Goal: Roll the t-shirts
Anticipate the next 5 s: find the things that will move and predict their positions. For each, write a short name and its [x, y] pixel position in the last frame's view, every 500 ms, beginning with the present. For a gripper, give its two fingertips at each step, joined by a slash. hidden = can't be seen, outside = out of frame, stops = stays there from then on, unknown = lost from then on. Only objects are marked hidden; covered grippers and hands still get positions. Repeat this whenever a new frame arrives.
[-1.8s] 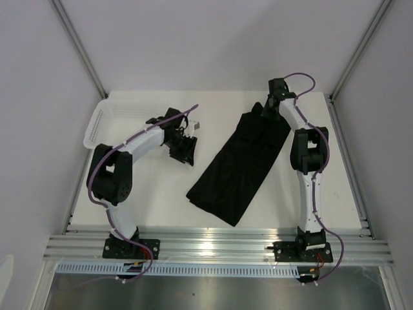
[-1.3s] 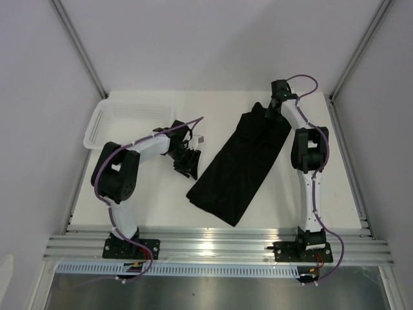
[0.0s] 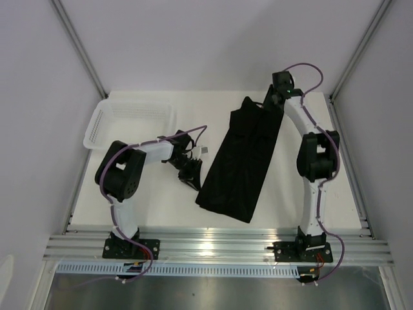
black t-shirt: [242, 161] [242, 162] [242, 162] [244, 162] [252, 164] [258, 166] stops
robot's left gripper: [199, 190]/[200, 190] [195, 185]/[197, 186] [195, 183]/[197, 184] [195, 181]/[197, 182] [194, 181]/[197, 182] [194, 179]/[196, 180] [190, 174]/[194, 175] [187, 172]/[191, 174] stops
robot's right gripper: [265, 109]/[272, 112] [257, 194]/[264, 196] [251, 210]/[256, 213] [252, 208]/[252, 208] [280, 207]/[280, 207] [284, 199]/[293, 204] [263, 119]/[267, 119] [246, 115]/[252, 116] [247, 115]/[252, 116] [244, 113]/[248, 114] [235, 113]/[239, 113]

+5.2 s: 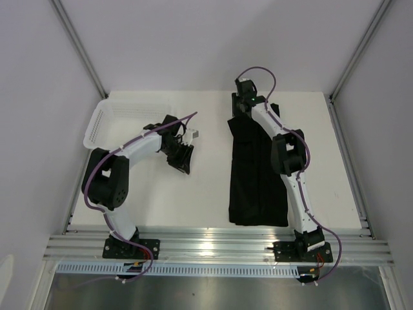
robot's right gripper: [235, 114]/[240, 114] [238, 121]/[240, 121] [238, 120]/[240, 120] [238, 120]/[240, 120] [239, 120]/[239, 120] [240, 116]/[240, 116] [242, 114]/[244, 115] [232, 122]/[236, 121] [230, 118]/[233, 117] [218, 127]/[222, 125] [218, 130]/[222, 128]

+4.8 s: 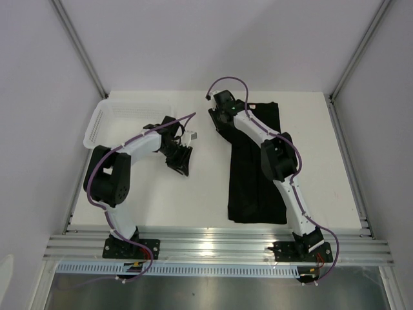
robot's right gripper: [218, 128]/[222, 126] [219, 129]/[220, 129] [229, 124]/[229, 124] [246, 109]/[246, 109] [256, 110]/[256, 110] [238, 113]/[238, 113] [243, 113]/[247, 114] [243, 110]/[250, 110] [242, 127]/[245, 126] [240, 133]/[244, 132] [242, 133]/[242, 133]

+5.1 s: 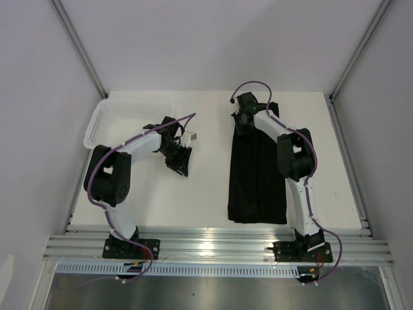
robot's left gripper: [183, 174]/[187, 175] [183, 174]/[187, 176] [183, 175]/[187, 176] [183, 175]/[187, 176] [183, 175]/[187, 176] [184, 170]/[188, 172] [205, 180]/[206, 185] [231, 205]/[225, 214] [231, 224]/[224, 231] [233, 221]/[225, 229] [237, 214]/[229, 223]
robot's right gripper: [241, 134]/[241, 134] [240, 137]/[240, 137] [240, 137]/[245, 136] [249, 114]/[255, 114] [248, 120]/[249, 120] [287, 137]/[290, 138] [288, 179]/[291, 181] [282, 206]/[286, 208] [281, 209]/[285, 212] [283, 208]/[287, 212] [283, 212]/[286, 216]

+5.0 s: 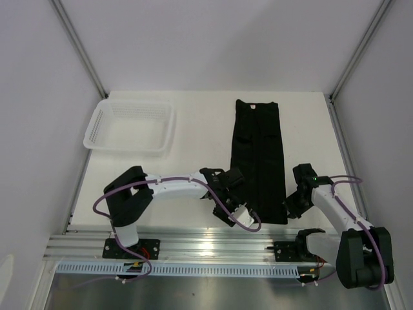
robot's left gripper: [237, 214]/[229, 223] [234, 217]/[227, 224] [234, 217]/[234, 217] [240, 198]/[240, 198] [235, 195]/[235, 195] [235, 193]/[235, 193] [233, 190]/[233, 190] [232, 191]/[232, 191] [231, 192]/[231, 192] [230, 191]/[230, 191] [227, 188]/[227, 188]
robot's right gripper: [283, 212]/[286, 216] [283, 211]/[285, 214] [284, 211]/[284, 211] [282, 201]/[282, 201] [282, 197]/[282, 197] [281, 209]/[286, 214] [283, 206]/[289, 214] [280, 208]/[285, 216] [278, 211]/[284, 219] [280, 212]/[280, 212] [281, 201]/[281, 201]

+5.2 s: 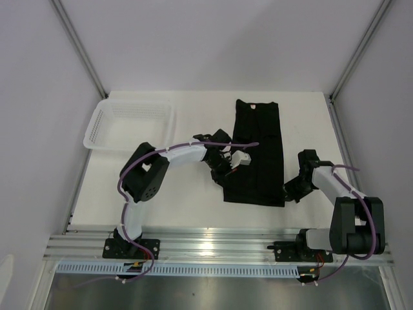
robot's left gripper: [227, 188]/[227, 188] [229, 185]/[229, 185] [231, 183]/[231, 183] [228, 182]/[229, 185] [227, 176]/[231, 182] [227, 174]/[230, 179] [224, 179]/[228, 185] [224, 185]/[229, 190] [228, 189]/[229, 190] [231, 186]/[231, 186] [233, 181]/[233, 181]
robot's right gripper: [281, 200]/[281, 200] [282, 191]/[282, 192] [283, 182]/[287, 186] [275, 178]/[275, 178] [255, 184]/[255, 184] [260, 187]/[260, 187] [277, 177]/[282, 182] [281, 187]/[287, 191] [284, 187]/[289, 189] [288, 188]/[288, 188] [292, 186]/[292, 186]

